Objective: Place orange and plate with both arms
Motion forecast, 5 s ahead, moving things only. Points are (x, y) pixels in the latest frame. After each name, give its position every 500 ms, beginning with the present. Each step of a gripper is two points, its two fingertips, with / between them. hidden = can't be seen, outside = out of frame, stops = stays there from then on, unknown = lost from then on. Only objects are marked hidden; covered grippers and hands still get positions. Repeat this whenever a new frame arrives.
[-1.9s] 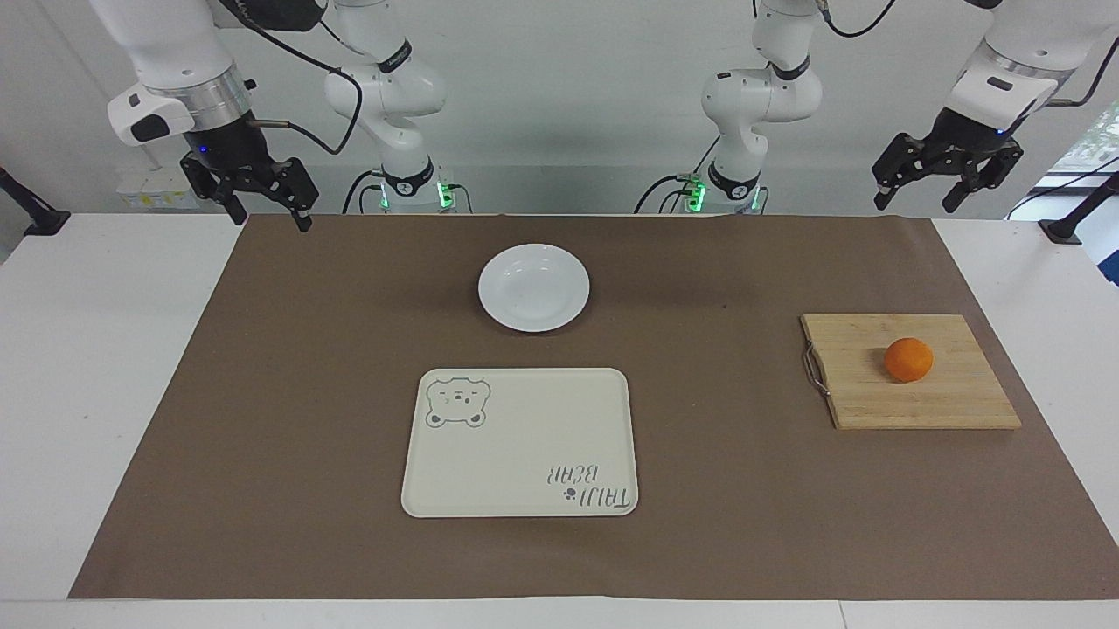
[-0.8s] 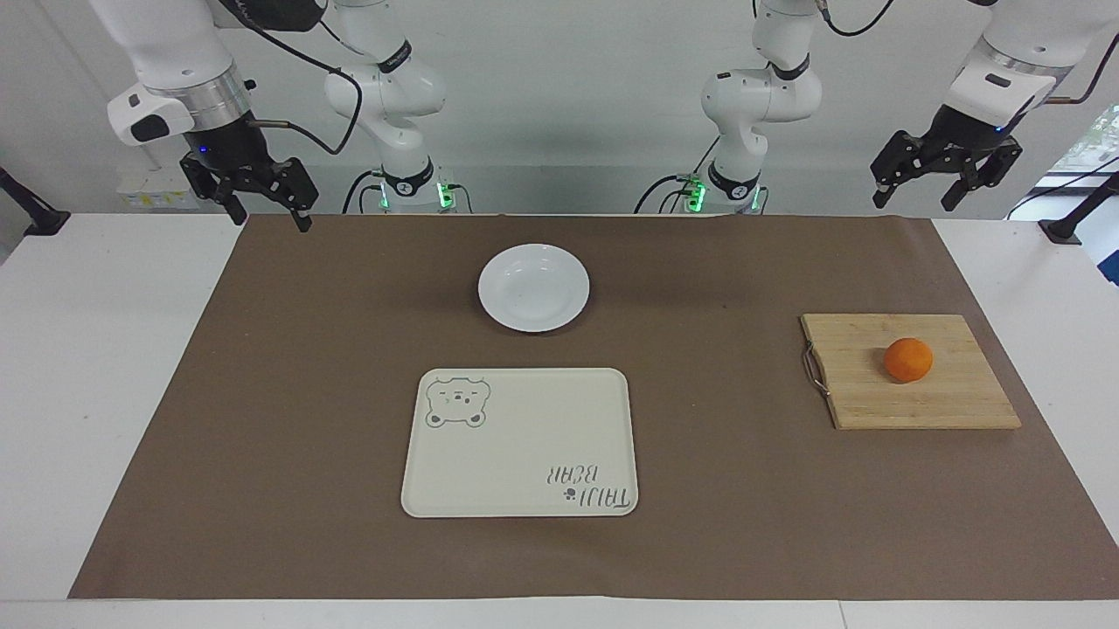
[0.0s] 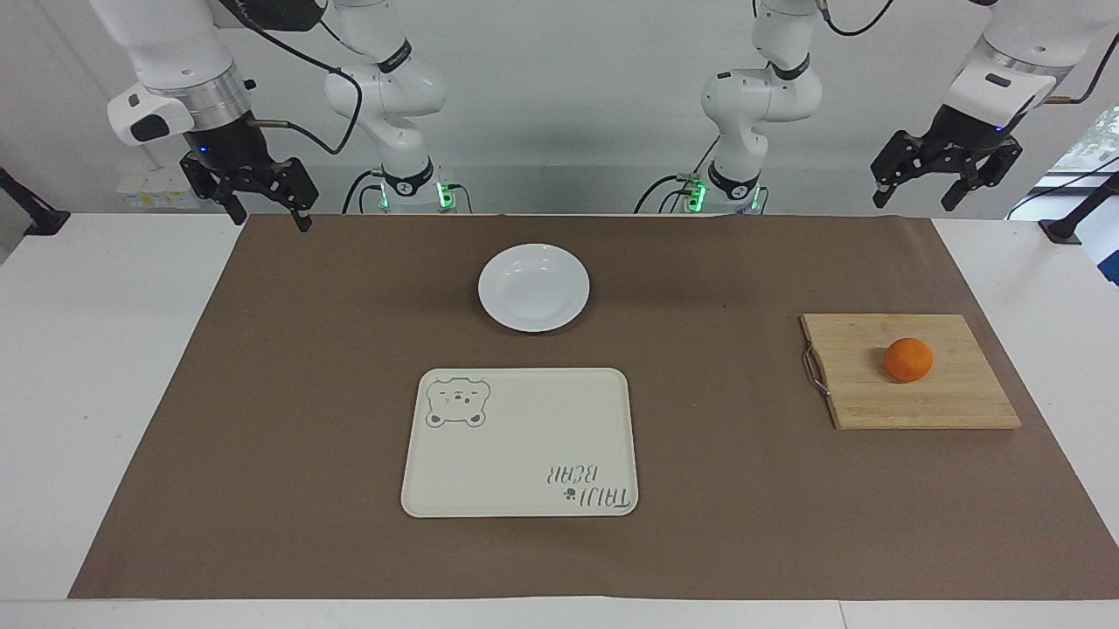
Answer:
orange: (907, 360) (907, 360) (907, 360) (907, 360) (907, 360) (907, 360) (907, 360) (907, 360) (911, 360) (893, 354) (690, 314)
robot's left gripper: (883, 203)/(947, 206) (883, 203)/(947, 206) (880, 203)/(944, 206) (882, 203)/(945, 206) (905, 217)/(969, 221) (910, 277)/(968, 283) (891, 338)/(944, 345) (885, 359)/(934, 364) (891, 360)/(931, 363) (817, 341)/(862, 350) (642, 312)/(682, 320)

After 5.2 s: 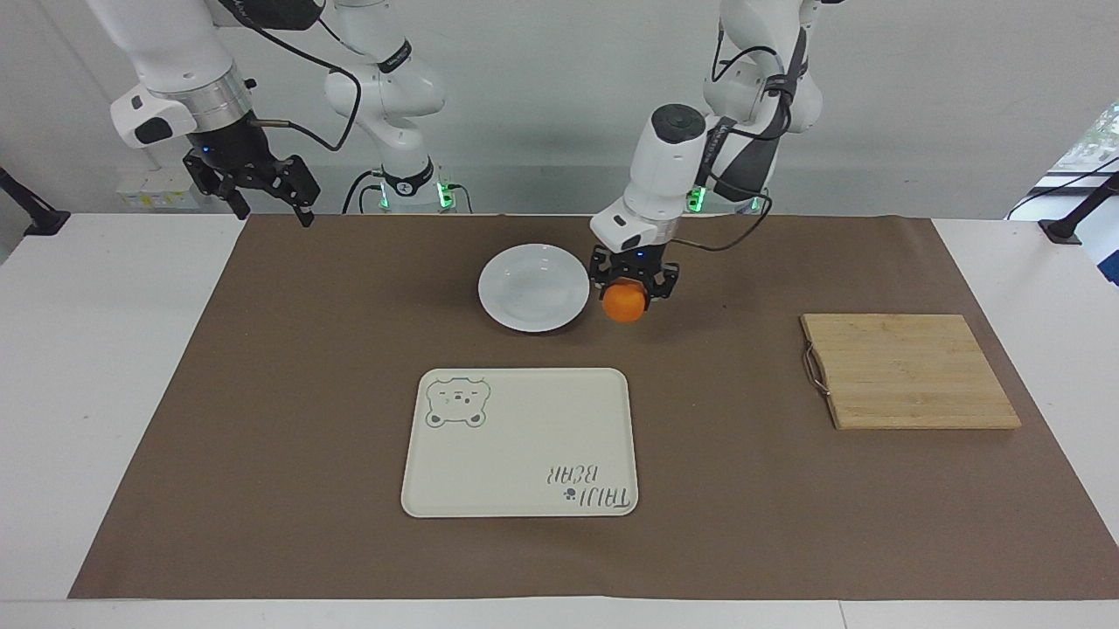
orange: (624, 301) (553, 287) (537, 293) (537, 299) (535, 299) (535, 299) (535, 299) (535, 299) (535, 299) (537, 299) (525, 304)
robot's left gripper: (599, 298)/(638, 308) (531, 286)/(566, 295) (513, 285)/(554, 295) (520, 283)/(563, 293) (584, 291)/(632, 296) (735, 292)/(788, 300) (853, 245)/(914, 253) (876, 236)/(941, 243) (874, 233)/(939, 238) (870, 229)/(934, 234) (872, 225)/(935, 229)
robot's right gripper: (247, 215)/(307, 222) (255, 217)/(317, 220) (265, 215)/(325, 217) (295, 222)/(351, 214) (365, 263)/(411, 246) (422, 283)/(459, 265) (447, 286)/(478, 270) (478, 289)/(506, 276) (488, 286)/(508, 277) (499, 281)/(502, 280) (483, 287)/(485, 286)

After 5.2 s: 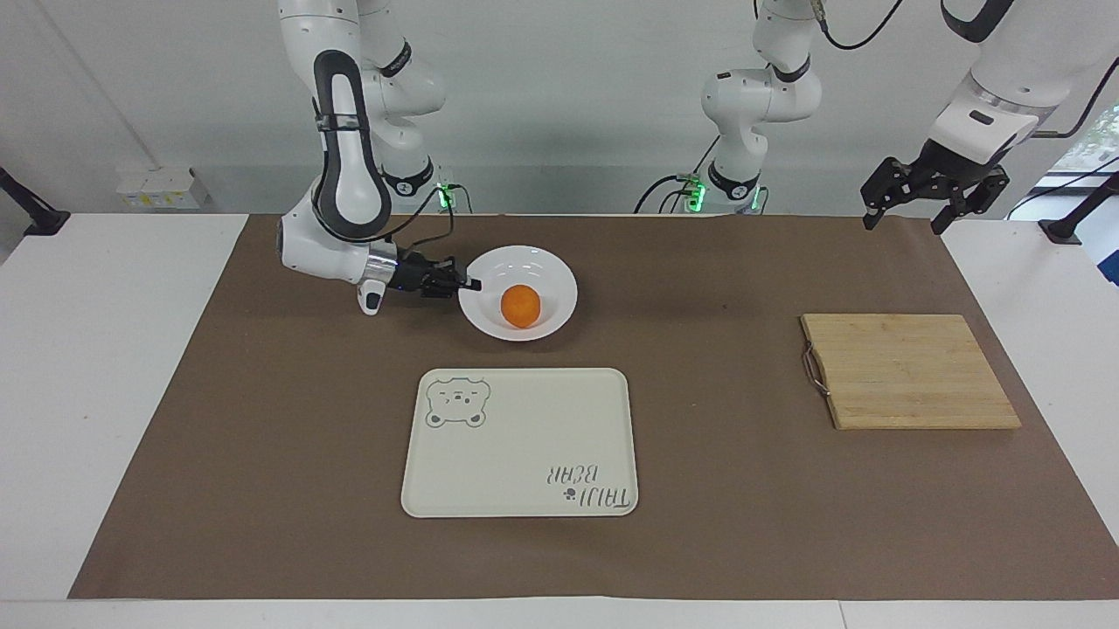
orange: (521, 306) (521, 345) (524, 397) (530, 438) stops
white plate: (518, 292) (519, 331) (524, 380) (530, 420) stops
robot's right gripper: (479, 288)/(481, 287) (478, 317)/(480, 316) (479, 366)/(481, 364) (487, 406)/(490, 405) (487, 405)/(489, 405) (474, 409)/(488, 405) (443, 414)/(475, 405) (372, 387)/(421, 379) (297, 332)/(355, 331) (253, 265)/(315, 266) (247, 218)/(309, 219)

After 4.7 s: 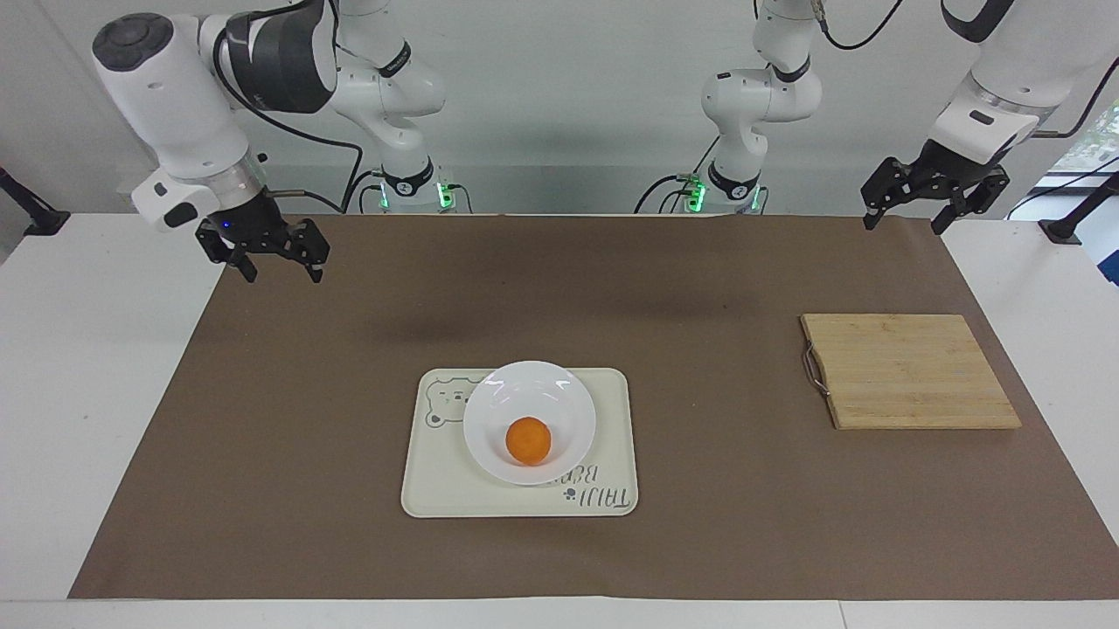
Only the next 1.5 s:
robot's right gripper: (249, 242)/(311, 243) (247, 201)/(309, 205) stops

